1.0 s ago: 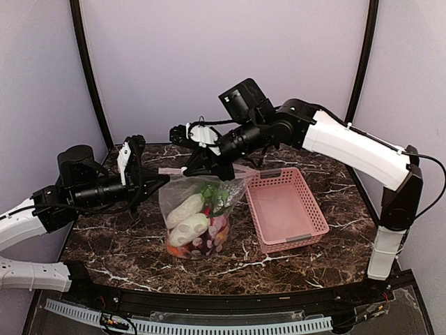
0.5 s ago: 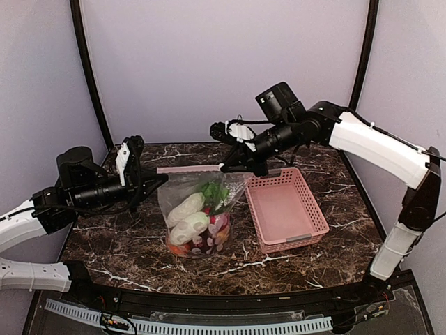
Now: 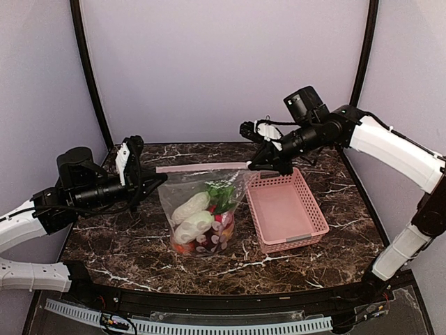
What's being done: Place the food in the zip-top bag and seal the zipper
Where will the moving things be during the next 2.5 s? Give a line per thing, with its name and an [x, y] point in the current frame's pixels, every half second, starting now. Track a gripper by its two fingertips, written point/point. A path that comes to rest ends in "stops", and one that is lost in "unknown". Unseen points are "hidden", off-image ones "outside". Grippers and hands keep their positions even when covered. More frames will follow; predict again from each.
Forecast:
clear zip-top bag of food: [202, 207] [203, 207] [207, 197] [200, 151] [203, 206] [205, 213]
robot's left gripper: [165, 175]/[165, 176] [165, 176]/[165, 177] [170, 159]/[171, 160] [168, 139]/[169, 139] [127, 168]/[142, 185] [119, 143]/[145, 154]
robot's right gripper: [252, 167]/[252, 165] [260, 171]/[260, 168] [254, 153]/[254, 151] [244, 141]/[245, 139] [259, 198]/[258, 186] [309, 138]/[323, 129]

